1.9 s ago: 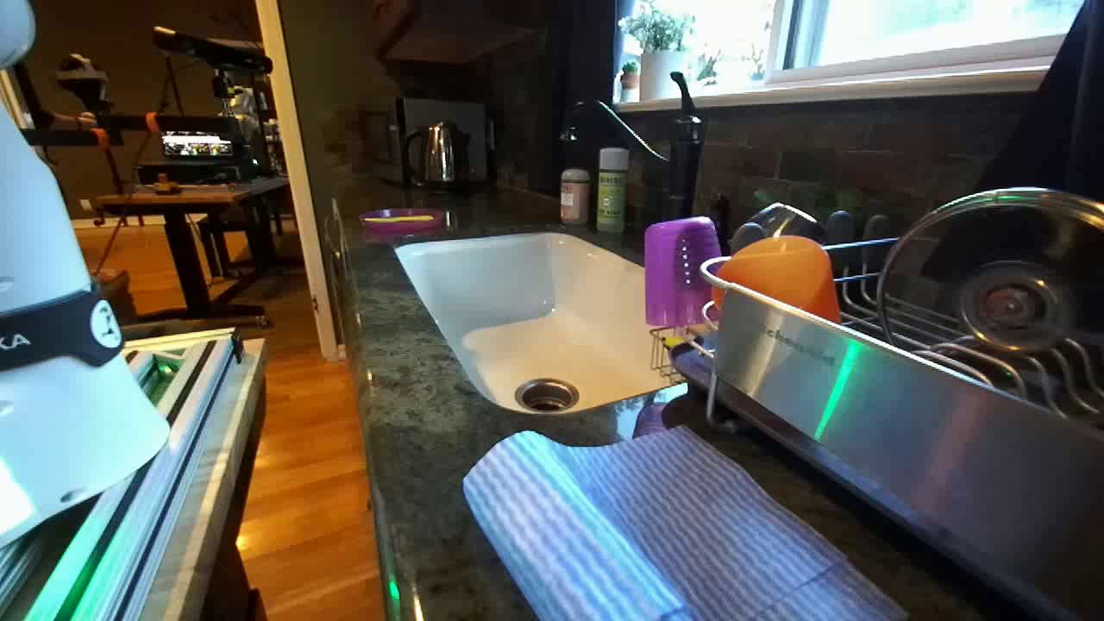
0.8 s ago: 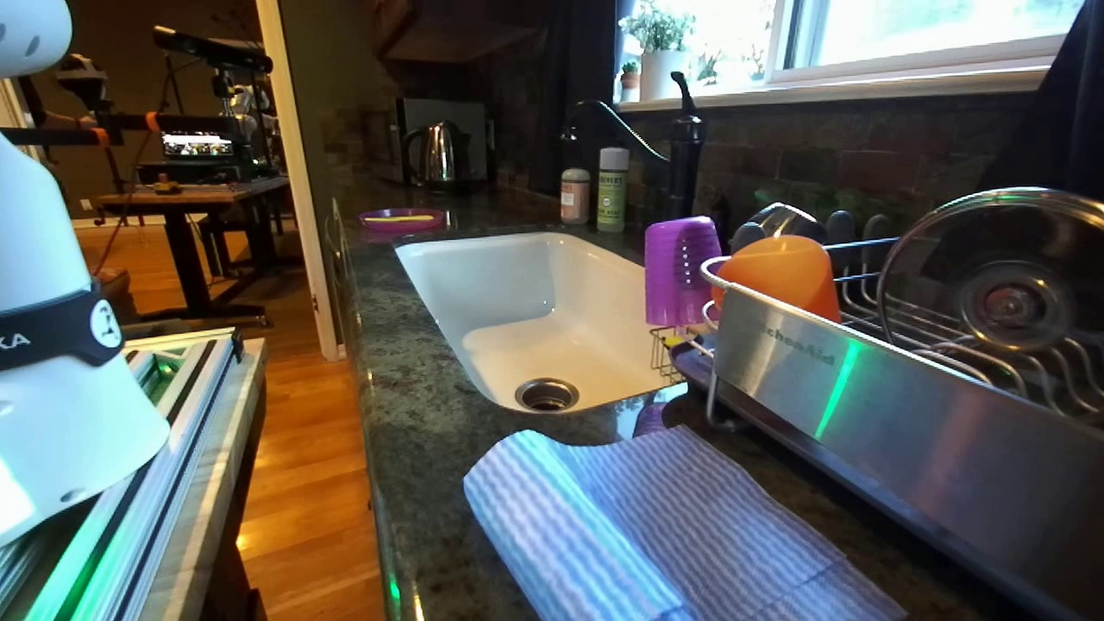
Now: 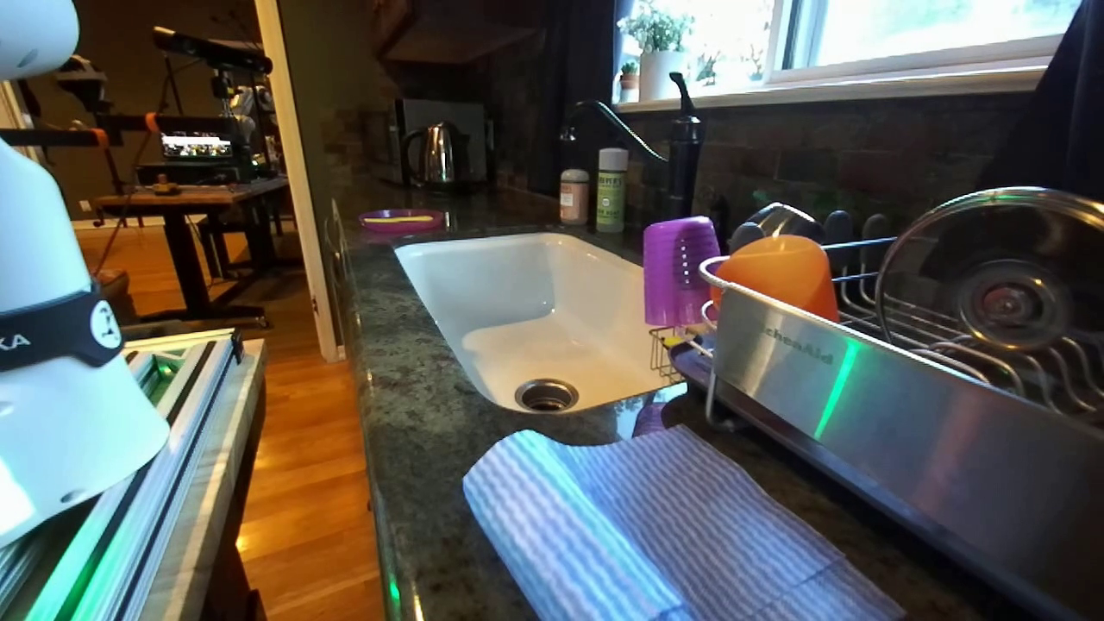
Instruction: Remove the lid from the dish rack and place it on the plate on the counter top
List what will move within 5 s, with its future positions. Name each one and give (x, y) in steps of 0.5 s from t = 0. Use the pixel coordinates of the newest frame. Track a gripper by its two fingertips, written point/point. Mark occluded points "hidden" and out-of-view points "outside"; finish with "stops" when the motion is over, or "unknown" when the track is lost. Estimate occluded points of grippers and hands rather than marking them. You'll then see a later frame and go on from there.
black two-finger gripper: outside outside outside outside outside outside (952, 38)/(1073, 41) (948, 183)/(1067, 198) (948, 222)/(1064, 243) (917, 262)/(1032, 289) (931, 256)/(1036, 280)

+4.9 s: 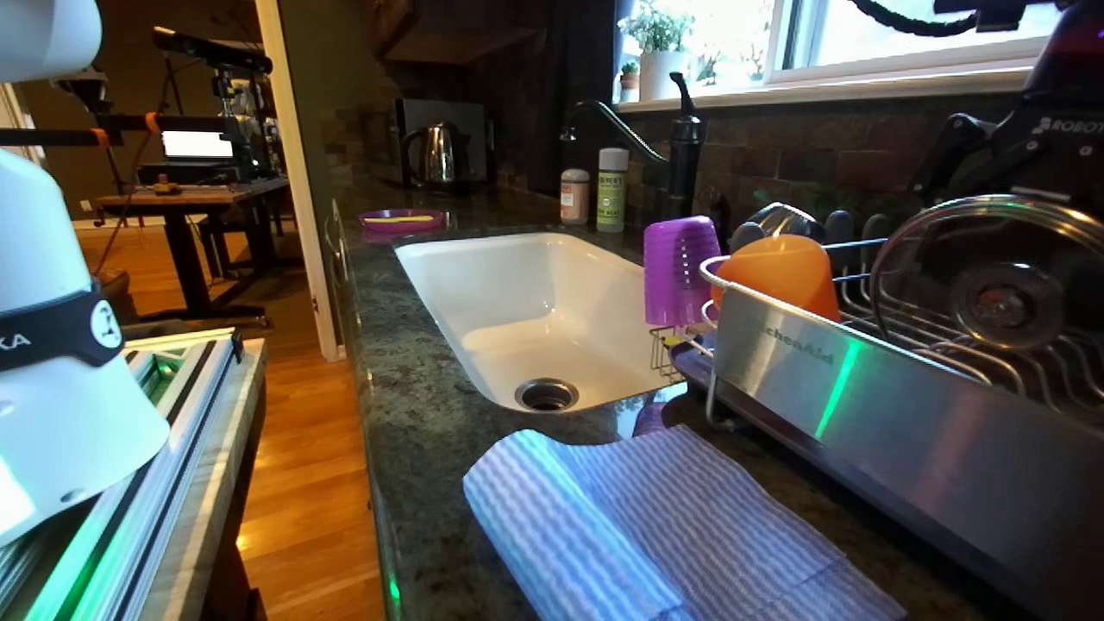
glass pot lid with metal knob: (1004, 302) (987, 319) (969, 336) (969, 336) (969, 336) (975, 328) (1003, 287) (1031, 245) (1051, 223) (1034, 276) (1012, 321)
black two-finger gripper: (932, 259)/(1035, 283) (929, 236)/(1040, 258) (926, 214)/(1045, 233) (899, 251)/(1029, 272) (897, 280)/(1031, 302) (915, 274)/(1032, 293) (953, 238)/(1053, 251) (991, 201)/(1074, 209) (1014, 182)/(1088, 188) (1000, 238)/(1070, 246) (972, 279)/(1050, 292)

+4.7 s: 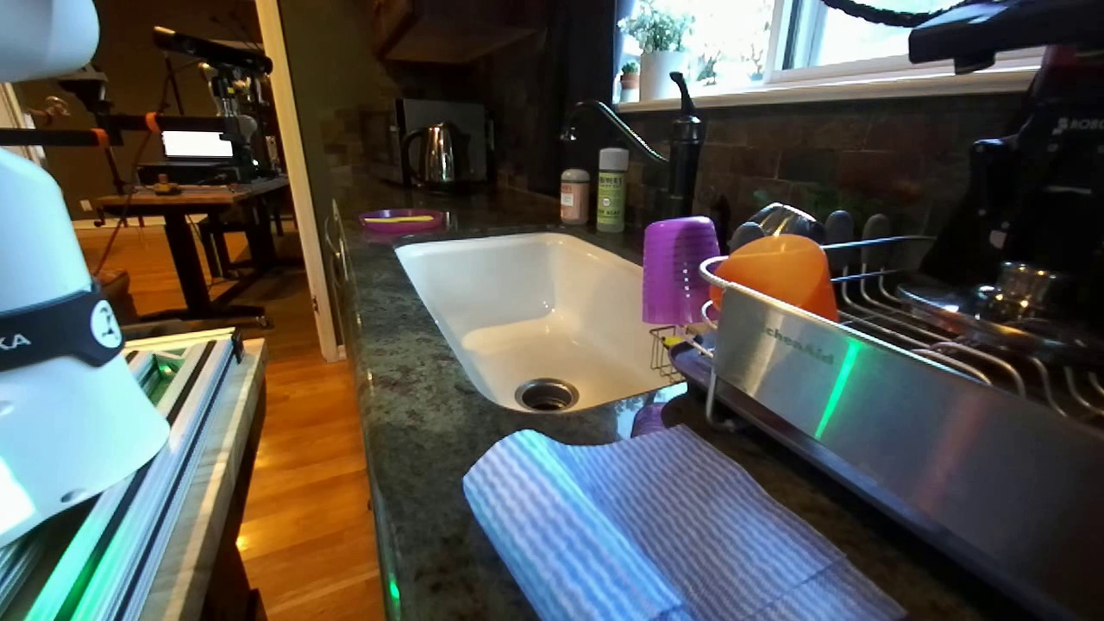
glass pot lid with metal knob: (1018, 319) (1007, 323) (997, 327) (987, 331) (987, 331) (987, 331) (987, 331) (987, 331) (987, 331) (989, 331) (987, 318)
black two-finger gripper: (987, 283)/(1052, 293) (958, 276)/(1048, 290) (930, 269)/(1043, 287) (905, 263)/(1039, 286) (923, 281)/(1056, 305) (934, 292)/(1062, 317) (936, 293)/(1059, 316) (937, 293)/(1056, 315) (938, 293)/(1052, 314) (949, 295)/(1037, 310) (954, 283)/(1022, 294)

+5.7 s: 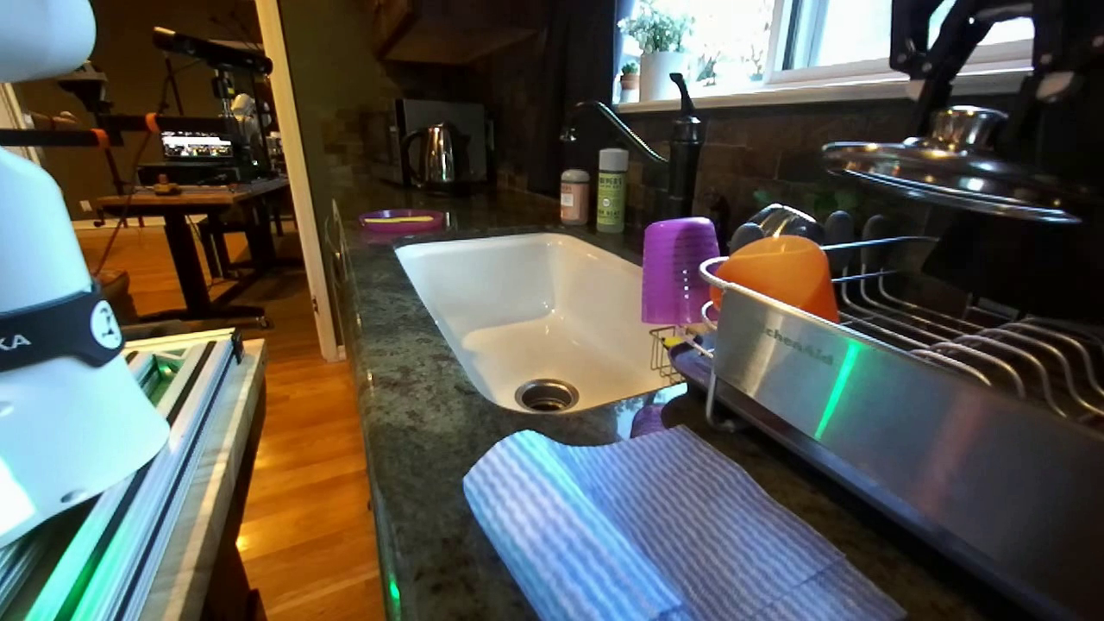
glass pot lid with metal knob: (950, 176) (837, 87) (741, 25) (717, 11) hidden hidden hidden (505, 2) (461, 35) (424, 73) (408, 101)
black two-finger gripper: (919, 131)/(1014, 147) (818, 39)/(890, 59) outside outside outside outside outside outside (433, 35)/(455, 38) (416, 59)/(438, 63) (403, 87)/(423, 91)

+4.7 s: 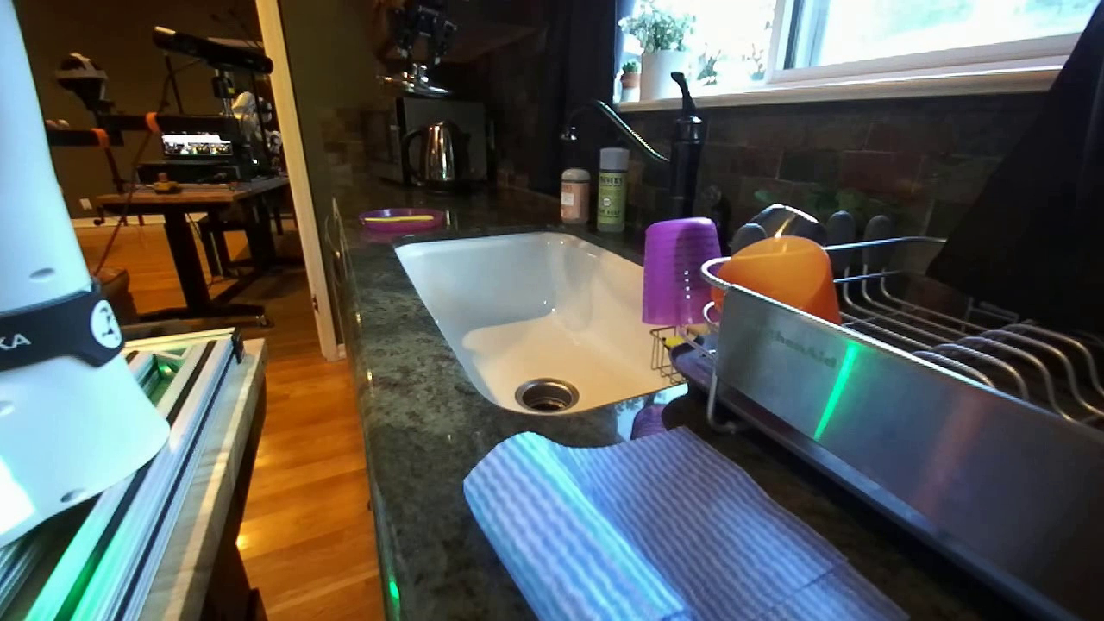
glass pot lid with metal knob: (416, 85) (404, 111) (383, 174) (388, 183) (390, 197) (395, 206) stops
black two-finger gripper: (409, 71)/(430, 74) (399, 97)/(419, 102) (376, 160)/(397, 166) (380, 171)/(401, 175) (381, 185)/(402, 187) (387, 194)/(407, 196) (386, 197)/(408, 199) (384, 189)/(417, 193) (387, 151)/(435, 156) (387, 77)/(447, 78) (381, 48)/(443, 48)

